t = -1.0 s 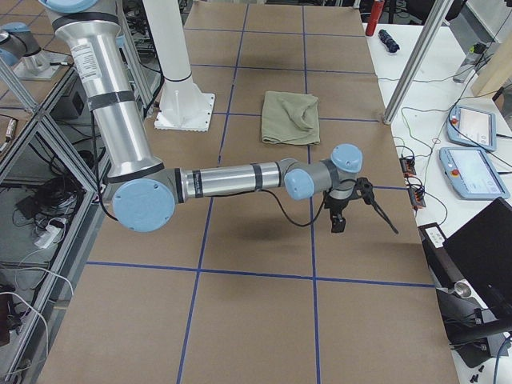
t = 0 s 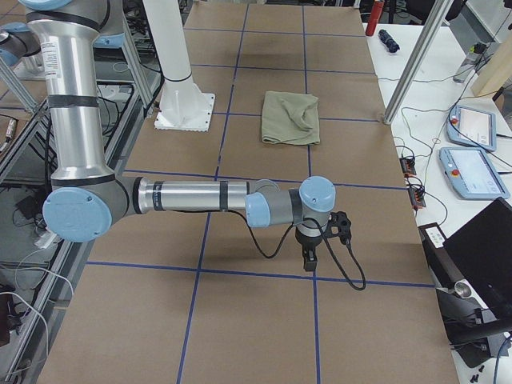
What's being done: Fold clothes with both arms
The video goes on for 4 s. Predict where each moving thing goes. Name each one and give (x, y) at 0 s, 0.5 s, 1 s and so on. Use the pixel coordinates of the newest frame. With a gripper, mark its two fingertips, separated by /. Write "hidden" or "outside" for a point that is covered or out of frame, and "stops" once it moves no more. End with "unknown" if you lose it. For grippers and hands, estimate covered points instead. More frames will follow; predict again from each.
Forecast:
robot's left gripper: outside outside outside/(292, 2) outside/(289, 6) (288, 0)/(286, 7) stops
robot's right gripper: (303, 237)/(306, 263) (291, 224)/(291, 250) (286, 224)/(285, 251) (284, 224)/(283, 251) (277, 229)/(275, 256) stops

